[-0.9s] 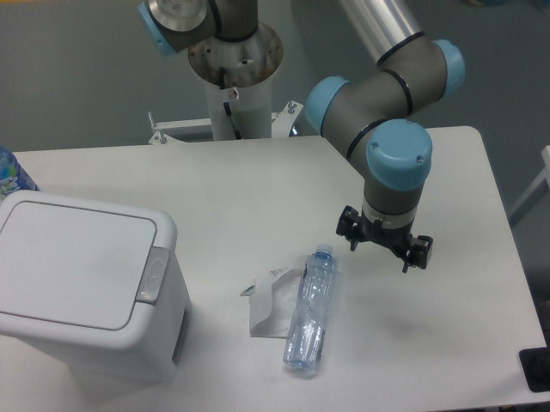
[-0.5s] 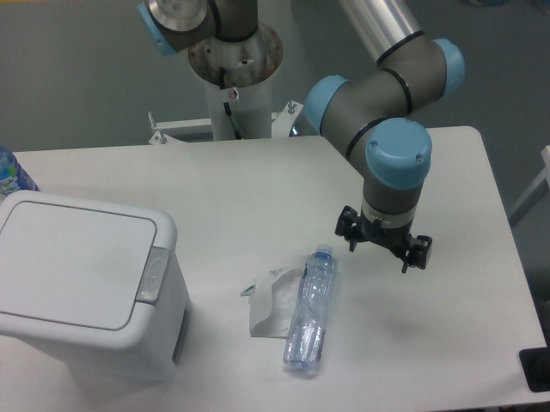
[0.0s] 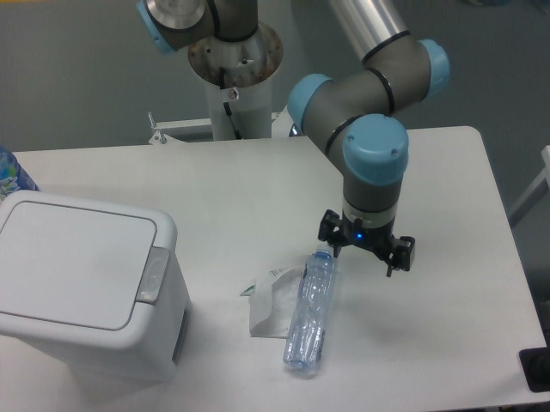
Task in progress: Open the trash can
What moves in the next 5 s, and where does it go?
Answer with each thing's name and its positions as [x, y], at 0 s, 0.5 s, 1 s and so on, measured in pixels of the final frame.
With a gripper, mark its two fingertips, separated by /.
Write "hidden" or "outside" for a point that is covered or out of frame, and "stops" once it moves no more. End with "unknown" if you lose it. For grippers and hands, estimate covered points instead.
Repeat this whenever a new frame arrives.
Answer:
white trash can lid: [74, 264] [74, 264] [74, 264] [74, 264] [74, 264] [74, 264] [74, 264] [74, 264] [74, 264] [23, 236] [9, 232]
gripper: [392, 270]/[344, 251] [354, 278]/[298, 274] [316, 293]/[253, 291] [246, 293]/[176, 285] [233, 288]/[166, 280] [234, 290]/[167, 282] [231, 292]/[165, 284] stops

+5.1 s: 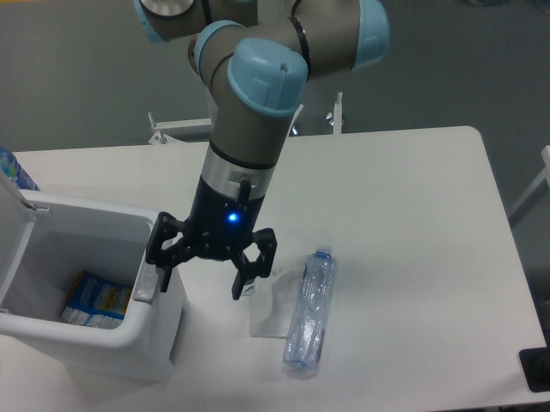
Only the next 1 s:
gripper: [230, 294]/[164, 286] [306, 297]/[242, 295] [369, 271]/[313, 263]

